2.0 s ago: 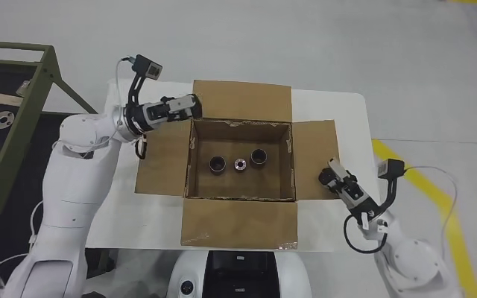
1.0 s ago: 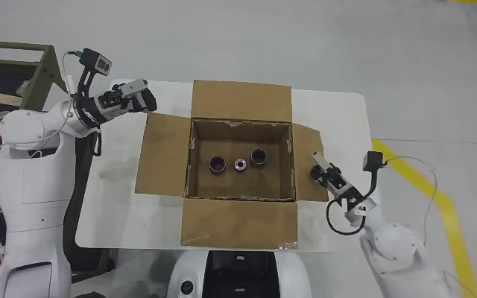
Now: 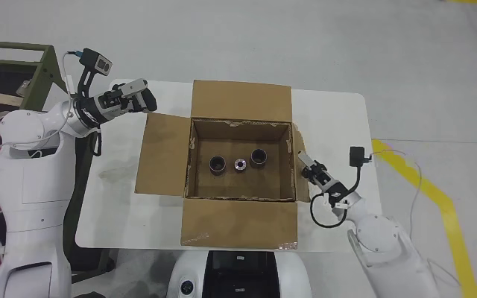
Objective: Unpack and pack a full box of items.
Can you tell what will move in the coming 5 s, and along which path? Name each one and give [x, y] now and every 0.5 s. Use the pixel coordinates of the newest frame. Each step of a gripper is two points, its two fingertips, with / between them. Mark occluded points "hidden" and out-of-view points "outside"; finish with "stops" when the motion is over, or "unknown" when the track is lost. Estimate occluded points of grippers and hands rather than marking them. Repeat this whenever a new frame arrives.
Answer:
cardboard box flap: [301, 164] [313, 162] stops
robot's right gripper: [299, 152]/[306, 166] [292, 148]/[312, 155] [248, 161]/[279, 155] [232, 176]/[269, 160] [230, 176]/[268, 159] [234, 176]/[272, 156] [231, 167]/[268, 148] [238, 159]/[272, 147] [238, 159]/[275, 148] [240, 158]/[274, 150] [247, 154]/[264, 150]

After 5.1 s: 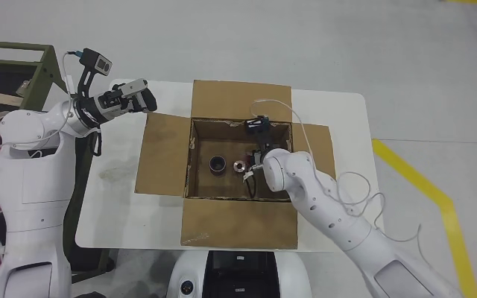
hollow metal cylinder: [258, 158] [257, 158] [258, 157] [259, 156] [262, 154] [265, 153] [294, 140] [330, 138] [357, 140] [362, 149] [360, 156]
robot's right gripper: [247, 154]/[264, 150] [246, 152]/[264, 148] [243, 152]/[262, 146] [246, 152]/[265, 145] [246, 152]/[265, 145] [249, 150]/[269, 144] [279, 135]/[301, 131] [328, 126]/[349, 128] [356, 126]/[375, 133] [361, 136]/[378, 145] [358, 145]/[374, 154]

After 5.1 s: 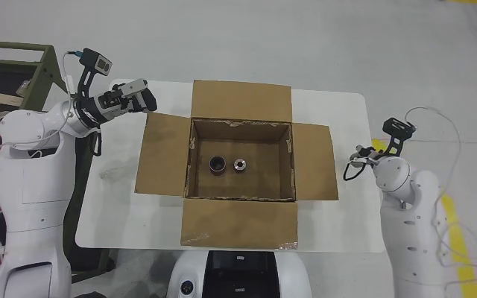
robot's right gripper: [358, 146]/[374, 155] [353, 151]/[369, 159] [350, 151]/[366, 160] [346, 149]/[370, 163] [357, 139]/[385, 154] [344, 122]/[377, 133] [292, 126]/[328, 123] [249, 145]/[282, 132] [230, 167]/[260, 148] [229, 176]/[255, 156] [226, 183]/[250, 159]

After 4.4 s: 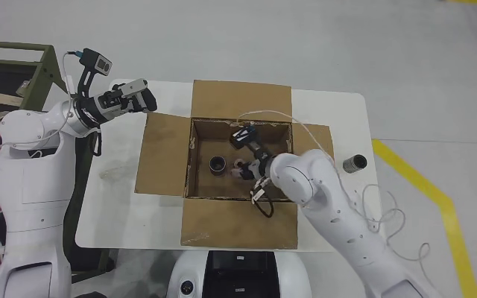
small silver metal fitting: [240, 165] [240, 165] [240, 165] [240, 165] [240, 163] [242, 162] [250, 153] [279, 145] [309, 148] [337, 154] [350, 166]
robot's right gripper: [230, 174]/[257, 155] [226, 183]/[250, 160] [226, 180]/[250, 157] [228, 175]/[246, 158] [235, 167]/[241, 161] [237, 164]/[244, 158] [243, 156]/[251, 150] [271, 149]/[279, 143] [302, 148]/[312, 145] [332, 152]/[342, 151] [350, 164]/[359, 164]

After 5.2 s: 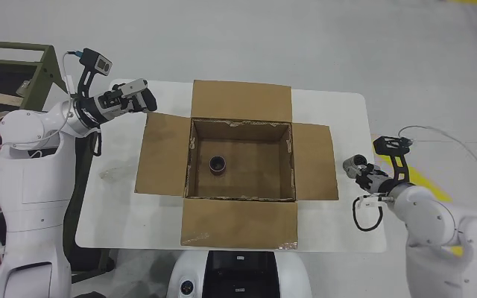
small silver metal fitting: [351, 171] [356, 184] [357, 186] [356, 184] [354, 183] [354, 183] [354, 183] [354, 183] [354, 183] [354, 183] hidden
robot's right gripper: [351, 169]/[360, 170] [352, 181]/[361, 183] [353, 184]/[361, 186] [352, 180]/[360, 182] [350, 179]/[358, 182] [350, 179]/[357, 181] [341, 176]/[369, 186] [351, 165]/[390, 178] [340, 143]/[385, 149] [295, 132]/[341, 124] [254, 144]/[297, 125]

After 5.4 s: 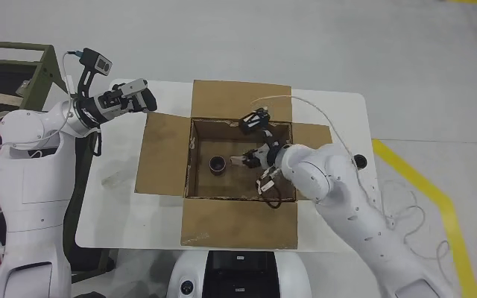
hollow metal cylinder: [218, 165] [218, 165] [218, 165] [218, 163] [219, 159] [220, 156] [224, 150] [241, 142] [274, 138] [312, 146] [341, 159]
robot's right gripper: [230, 161]/[267, 137] [210, 177]/[241, 147] [203, 186]/[229, 152] [205, 183]/[230, 150] [208, 178]/[227, 154] [213, 164]/[223, 152] [216, 159]/[227, 147] [231, 149]/[244, 137] [259, 144]/[275, 134] [300, 149]/[318, 143] [329, 159]/[346, 156]

